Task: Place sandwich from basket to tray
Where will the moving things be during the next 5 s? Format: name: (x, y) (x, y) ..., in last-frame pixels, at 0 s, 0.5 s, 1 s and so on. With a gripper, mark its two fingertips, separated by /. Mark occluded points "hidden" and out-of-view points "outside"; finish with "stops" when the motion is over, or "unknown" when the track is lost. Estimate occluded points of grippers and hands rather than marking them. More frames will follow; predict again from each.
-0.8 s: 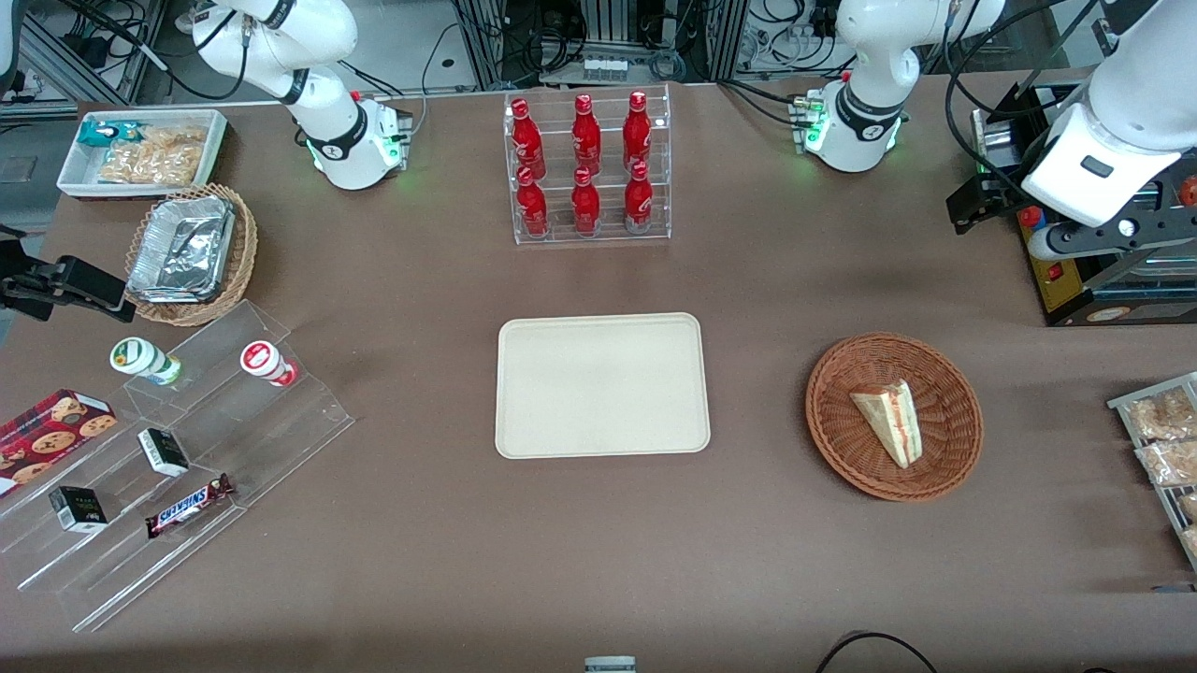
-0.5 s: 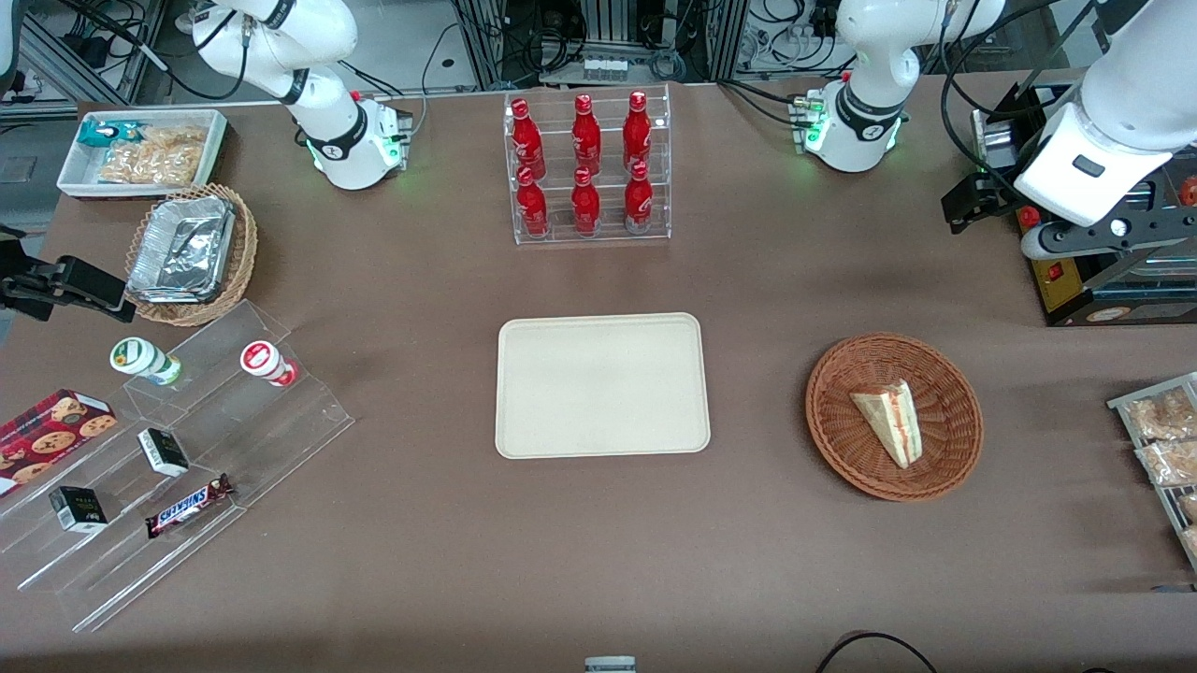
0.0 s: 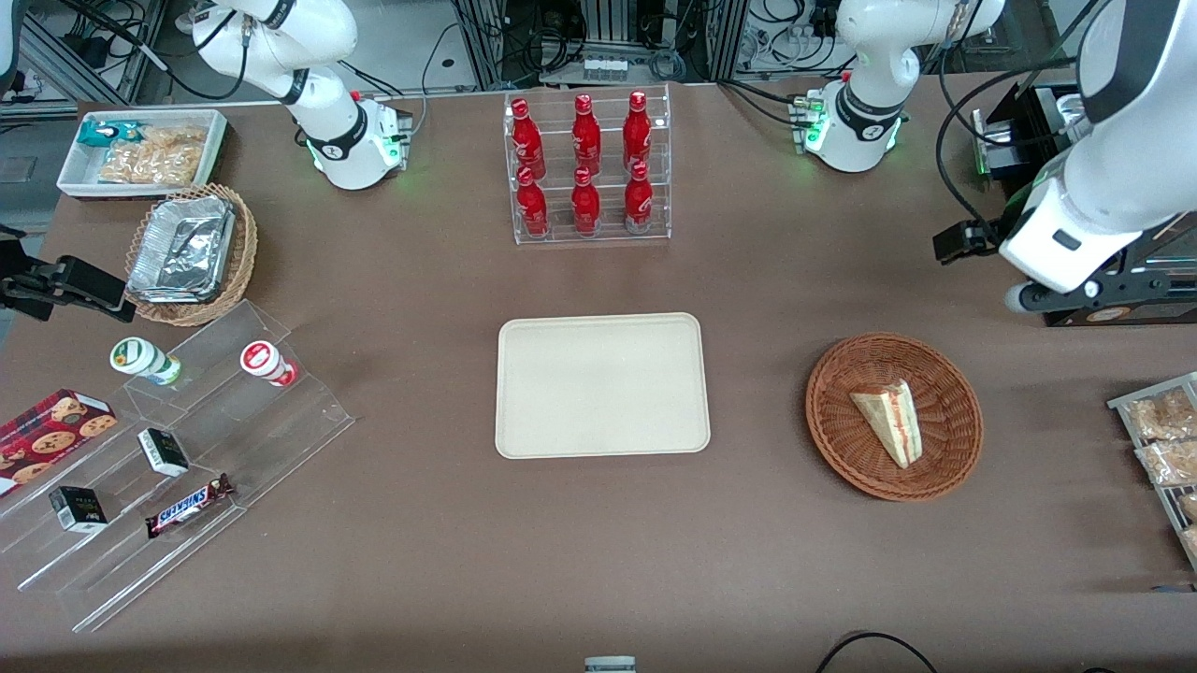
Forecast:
triangular sandwich: (892, 419) (892, 419) (892, 419) (892, 419) (891, 420) (841, 430) (748, 411) (649, 386) (623, 385) (600, 384) (597, 381)
gripper: (946, 257)/(1023, 247) (932, 326)/(999, 314) (893, 393)/(944, 373) (876, 406)/(920, 384) (884, 401)/(900, 390) (852, 412)/(861, 407) (719, 363)/(727, 362) (650, 346)/(659, 346) (611, 362)/(620, 361) (596, 355)/(610, 354) (583, 370)/(629, 363)

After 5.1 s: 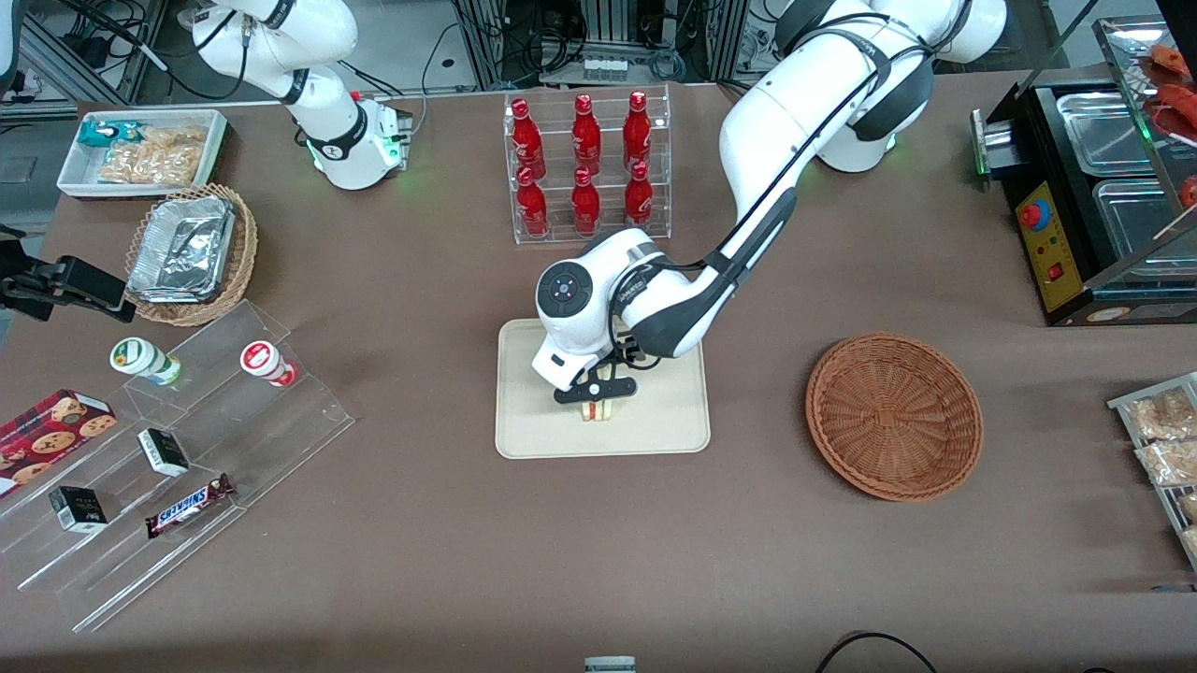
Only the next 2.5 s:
gripper: (579, 372)/(628, 365) (585, 401)/(638, 389) (719, 399)/(782, 379) (894, 350)/(969, 335) (947, 275)/(1027, 263) (961, 233)/(1040, 221)

